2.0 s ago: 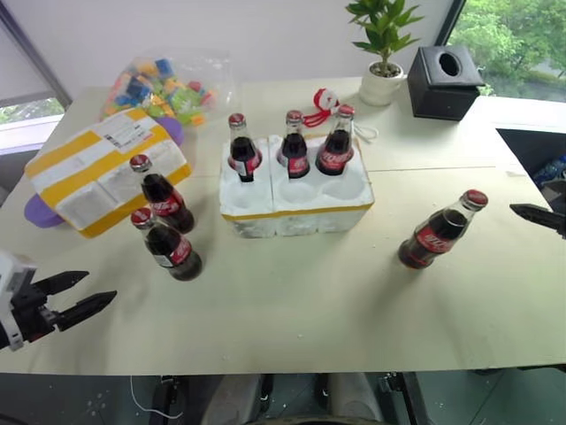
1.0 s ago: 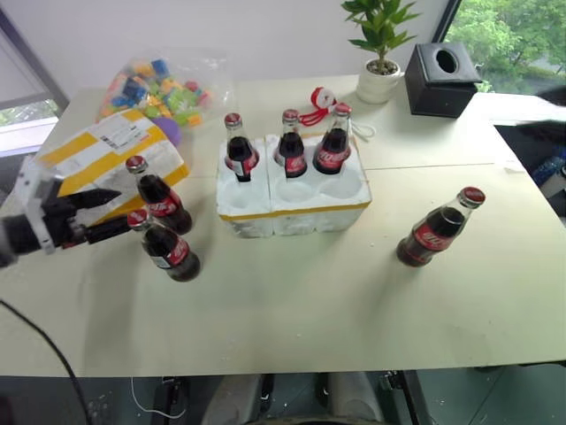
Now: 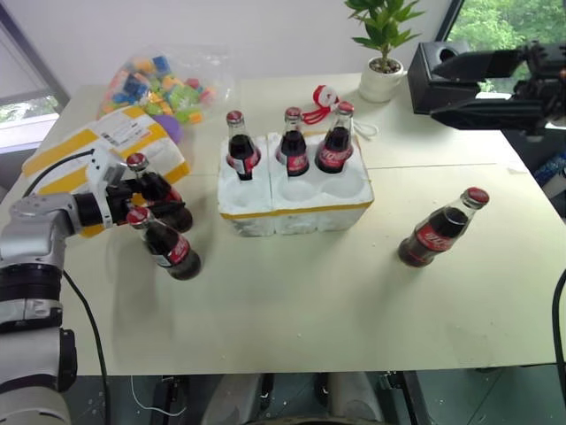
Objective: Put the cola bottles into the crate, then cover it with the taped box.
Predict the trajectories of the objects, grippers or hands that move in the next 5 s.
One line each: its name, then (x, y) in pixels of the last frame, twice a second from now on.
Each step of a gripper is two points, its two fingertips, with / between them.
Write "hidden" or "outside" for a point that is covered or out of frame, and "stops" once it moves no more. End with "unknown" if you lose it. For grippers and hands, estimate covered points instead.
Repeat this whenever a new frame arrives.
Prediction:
glass cola bottle: (164, 197) (163, 192) (164, 118) (198, 104) (230, 127) (239, 149) (249, 185) stops
left gripper: (168, 182)/(186, 205) (167, 180)/(183, 200) (174, 112)/(192, 135) (207, 98)/(224, 123) (239, 120)/(250, 148) (247, 142)/(255, 170) (252, 135)/(253, 172) (136, 121)/(141, 164) (117, 210)/(131, 253) (151, 231)/(167, 268) (172, 230)/(192, 259)
right gripper: (429, 114)/(432, 72) (426, 110)/(431, 70) (425, 120)/(434, 83) (433, 118)/(447, 82) (435, 113)/(452, 81) (434, 112)/(452, 82) (438, 119)/(452, 83) (419, 125)/(429, 86) (406, 128)/(411, 90) (406, 128)/(408, 89) (410, 127)/(412, 88)

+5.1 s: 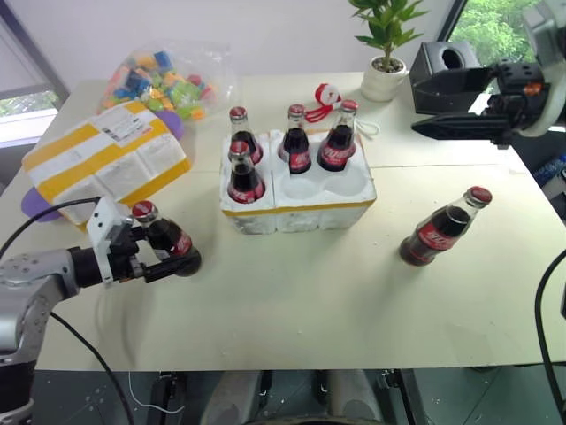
glass cola bottle: (170, 243) (172, 241) (217, 178) (283, 139) (303, 132) (296, 140) (292, 139) (301, 148) (316, 154) (297, 144) (301, 165)
left gripper: (175, 230)/(196, 257) (182, 233)/(202, 256) (228, 175)/(247, 211) (298, 140)/(315, 163) (317, 130)/(333, 152) (311, 137)/(323, 160) (307, 136)/(319, 158) (315, 145)/(334, 166) (325, 147)/(345, 166) (305, 134)/(326, 150) (304, 151)/(324, 171)
right gripper: (411, 127)/(413, 88) (410, 132)/(414, 92) (413, 137)/(414, 94) (415, 140)/(420, 96) (414, 141)/(422, 98) (418, 136)/(427, 96) (420, 132)/(432, 92) (417, 136)/(429, 98) (412, 145)/(425, 107) stops

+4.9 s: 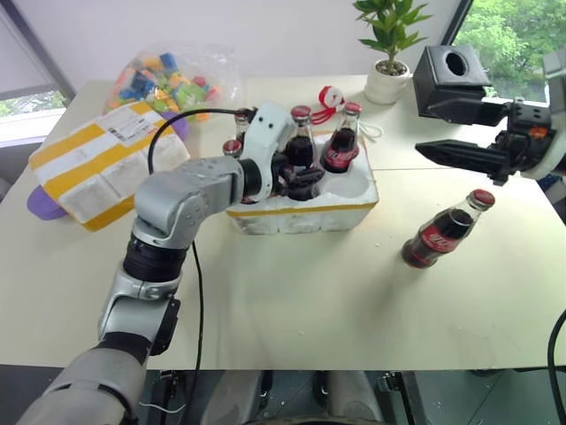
glass cola bottle: (301, 161) (302, 182) stops
glass cola bottle: (441, 233) (441, 233) (441, 233) (441, 233) (441, 233) (441, 233) (441, 233) (449, 229) (427, 123) (366, 146) (355, 174)
left gripper: (307, 154)/(325, 173) (293, 140)/(324, 162) (258, 69)/(288, 84) (221, 101)/(241, 126) (195, 213)/(195, 256) (210, 233)/(210, 275) (215, 228)/(217, 270) (228, 216)/(233, 259) (228, 206)/(236, 250) (222, 203)/(232, 245) (206, 201)/(219, 241)
right gripper: (415, 147)/(427, 108) (415, 148)/(427, 109) (416, 149)/(428, 111) (450, 167)/(467, 134) (535, 207)/(564, 188) (454, 262)/(487, 249) (424, 243)/(453, 227) (417, 227)/(447, 219) (385, 134)/(417, 120) (335, 157)/(362, 136) (334, 177)/(357, 150)

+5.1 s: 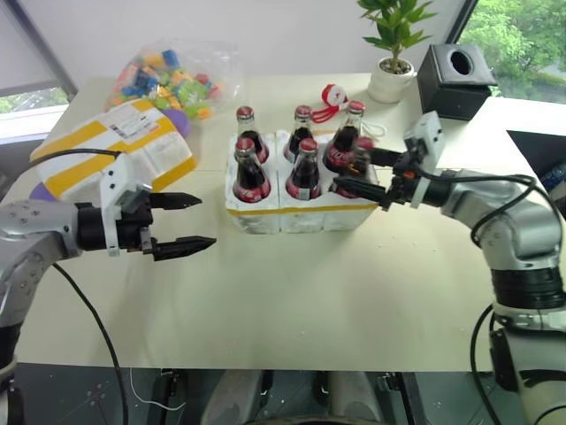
white foam box with yellow tape: (110, 166) (110, 166) (110, 166) (110, 166) (121, 145) (132, 123) (149, 66) (213, 91) (277, 117) (312, 145) (305, 149)
left gripper: (203, 201)/(217, 240) (53, 162)/(103, 178) outside outside outside outside (65, 87)/(71, 101) (123, 96)/(127, 113) (182, 106)/(184, 125) (210, 122)/(213, 152) (164, 160)/(176, 203)
right gripper: (333, 181)/(356, 152) (432, 161)/(447, 119) (422, 179)/(434, 132) (415, 188)/(425, 141) (422, 190)/(436, 146) (429, 193)/(446, 152) (438, 196)/(457, 157) (436, 193)/(457, 156) stops

